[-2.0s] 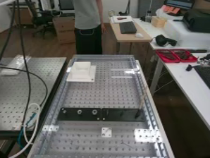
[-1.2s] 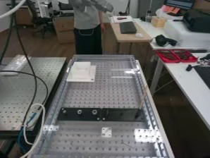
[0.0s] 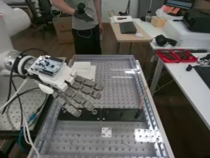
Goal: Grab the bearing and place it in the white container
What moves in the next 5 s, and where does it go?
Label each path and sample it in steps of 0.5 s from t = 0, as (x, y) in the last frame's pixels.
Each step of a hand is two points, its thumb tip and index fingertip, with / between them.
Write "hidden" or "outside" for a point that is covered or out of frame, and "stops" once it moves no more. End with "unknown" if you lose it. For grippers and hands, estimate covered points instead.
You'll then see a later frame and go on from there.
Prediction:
five-fingered robot hand: (86, 86)/(103, 89) (85, 105)/(100, 110) (88, 111)/(98, 111) (89, 111)/(99, 110) (90, 112)/(100, 111) stops
human hand, black glove on the left: (89, 17)/(94, 20) (92, 22)/(97, 26) (93, 24)/(97, 28) (94, 25)/(98, 29) (94, 26)/(98, 30) (94, 27)/(98, 30) (95, 27)/(98, 31) stops

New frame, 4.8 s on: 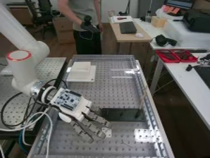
five-fingered robot hand: (91, 112)/(100, 111) (91, 112)/(100, 111) (92, 113)/(100, 111) (92, 112)/(100, 111) (92, 112)/(100, 111) (92, 112)/(100, 111) (92, 112)/(99, 111) (92, 112)/(99, 111) (92, 112)/(99, 111) (92, 99)/(99, 98) (92, 86)/(99, 85)
human hand, black glove on the left: (95, 28)/(99, 32) (95, 28)/(99, 32) (95, 28)/(99, 32) (95, 28)/(99, 32) (95, 28)/(99, 32) (95, 28)/(99, 32) (95, 28)/(99, 32) (95, 29)/(99, 33) (95, 29)/(99, 33) (94, 23)/(99, 26) (94, 17)/(98, 19)

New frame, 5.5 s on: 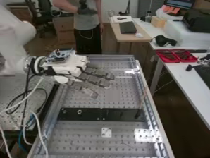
five-fingered robot hand: (92, 73)/(98, 71) (87, 55)/(93, 53) (82, 46)/(87, 44) (80, 50)/(86, 49) (80, 57)/(85, 56) (81, 61)/(86, 60) (82, 65)/(87, 64) (81, 58)/(91, 56) (84, 24)/(99, 19) (98, 19)/(117, 13) (107, 19)/(128, 13)
human hand, black glove on the left: (93, 11)/(97, 12) (90, 6)/(94, 8) (86, 7)/(90, 8) (84, 11)/(88, 13) (84, 16)/(88, 19) (84, 17)/(88, 19) (85, 17)/(88, 20) (86, 0)/(91, 1) outside outside outside
human hand, bare on the right: (101, 31)/(102, 34) (100, 31)/(102, 34) (95, 32)/(97, 34) (92, 31)/(94, 33) (90, 29)/(91, 32) (90, 29)/(92, 32) (91, 29)/(92, 32) (107, 24)/(111, 27) (121, 28)/(128, 28) outside outside

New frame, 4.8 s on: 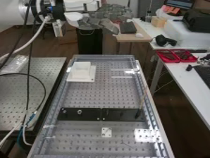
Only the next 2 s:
five-fingered robot hand: (107, 16)/(127, 10) (105, 22)/(126, 16) (101, 24)/(121, 18) (100, 23)/(120, 17) (99, 23)/(119, 17)

